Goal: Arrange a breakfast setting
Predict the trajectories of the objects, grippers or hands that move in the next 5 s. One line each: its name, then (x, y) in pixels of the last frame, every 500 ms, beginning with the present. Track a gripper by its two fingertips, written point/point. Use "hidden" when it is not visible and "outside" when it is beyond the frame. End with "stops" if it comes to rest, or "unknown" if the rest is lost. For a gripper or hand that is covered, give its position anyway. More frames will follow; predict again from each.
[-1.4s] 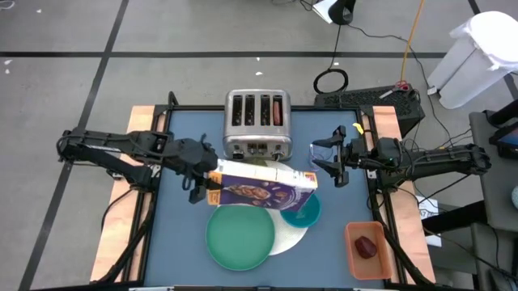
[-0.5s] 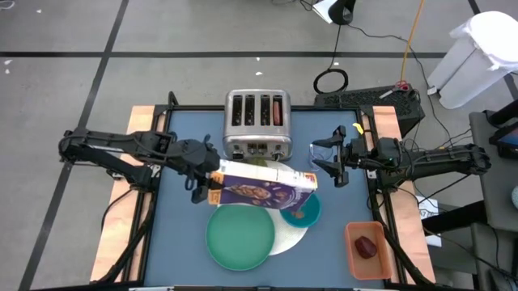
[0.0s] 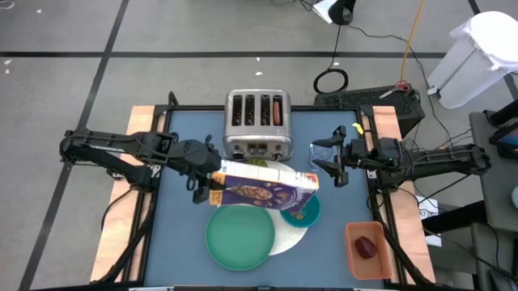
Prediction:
robot's right gripper: (313, 159)/(313, 143) (312, 160)/(311, 144) (304, 172)/(302, 156) (305, 172)/(302, 156) (307, 171)/(305, 155) stops

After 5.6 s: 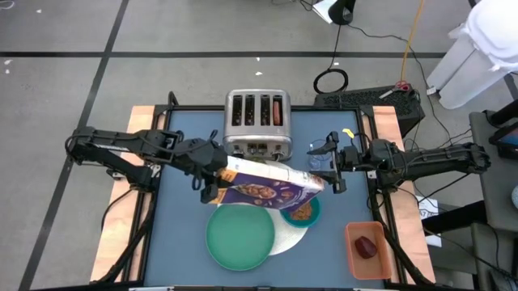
robot's right gripper: (309, 170)/(307, 153) (309, 170)/(307, 153) (309, 170)/(307, 153) (309, 170)/(307, 153) (309, 170)/(307, 153) (309, 170)/(307, 153) (309, 170)/(307, 153) (311, 169)/(309, 152) (322, 165)/(321, 148) (323, 168)/(322, 152) (323, 168)/(322, 153)

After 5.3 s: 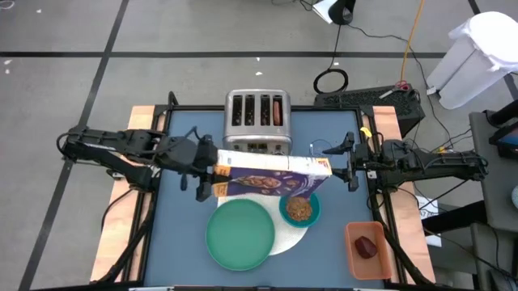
purple cereal box: (270, 175) (268, 177) (267, 184) (264, 191) (261, 188) (259, 169) (258, 160) (262, 157) (263, 151) stops
robot's left gripper: (232, 166)/(232, 176) (228, 169)/(228, 181) (231, 181)/(232, 192) (229, 189)/(229, 199) (231, 187)/(231, 198) (225, 173)/(225, 185) (224, 164)/(224, 177) (229, 161)/(229, 174) stops
robot's right gripper: (323, 169)/(322, 153) (323, 169)/(322, 153) (323, 169)/(322, 153) (323, 168)/(322, 153) (323, 168)/(322, 153) (318, 169)/(317, 155) (302, 171)/(299, 156) (290, 173)/(287, 157) (273, 172)/(270, 155) (257, 172)/(255, 155) (250, 171)/(249, 158)

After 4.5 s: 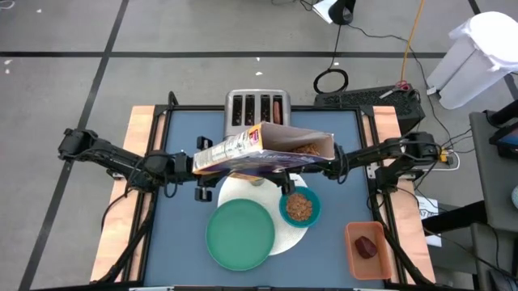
robot's left gripper: (229, 158)/(229, 171) (230, 159)/(230, 171) (230, 159)/(230, 171) (231, 158)/(231, 170) (234, 154)/(234, 171) (235, 148)/(238, 173) (236, 149)/(239, 173) (237, 150)/(238, 172) (250, 153)/(252, 176) (252, 156)/(254, 179) (252, 157)/(255, 176)
robot's right gripper: (257, 172)/(255, 155) (250, 171)/(249, 158) (250, 169)/(249, 160) (250, 169)/(249, 160) (252, 166)/(251, 157) (257, 164)/(256, 156) (277, 166)/(276, 158) stops

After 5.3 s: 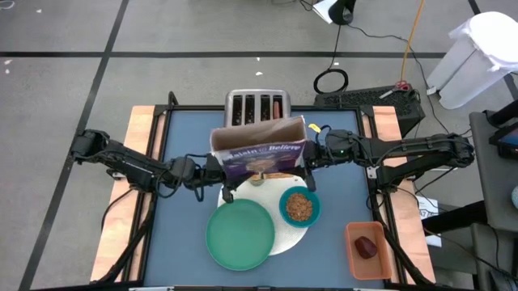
purple cereal box: (259, 150) (259, 147) (259, 147) (260, 145) (240, 126) (219, 108) (201, 88) (193, 93) (187, 99) (189, 103) (190, 107)
robot's left gripper: (253, 160)/(255, 172) (253, 161)/(254, 171) (253, 161)/(254, 171) (253, 161)/(255, 171) (249, 157)/(250, 167) (227, 134)/(231, 143) (199, 112)/(208, 118) (191, 120)/(199, 123) (186, 125)/(194, 127) (188, 129)/(196, 130) (188, 133)/(195, 133)
robot's right gripper: (278, 169)/(277, 161) (278, 169)/(277, 160) (278, 169)/(277, 160) (279, 172)/(277, 156) (293, 171)/(290, 151) (308, 167)/(305, 146) stops

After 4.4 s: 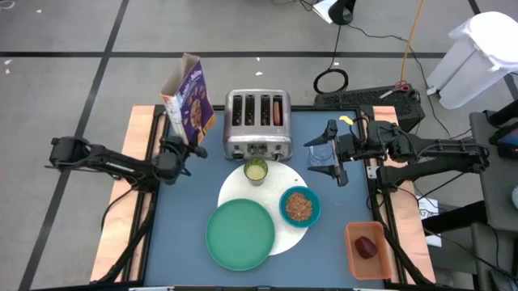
purple cereal box: (189, 102) (190, 106) (190, 110) (192, 112) (193, 112) (193, 113) (192, 115) stops
robot's left gripper: (190, 128)/(197, 130) (188, 132)/(196, 133) (189, 135)/(197, 136) (192, 137)/(199, 139) (192, 137)/(200, 139) (193, 138)/(200, 139) (192, 138)/(203, 141) (188, 137)/(205, 141) stops
robot's right gripper: (308, 167)/(305, 146) (308, 167)/(305, 146) (308, 167)/(305, 145) (308, 167)/(305, 145) (305, 167)/(302, 145) (302, 158)/(301, 137) stops

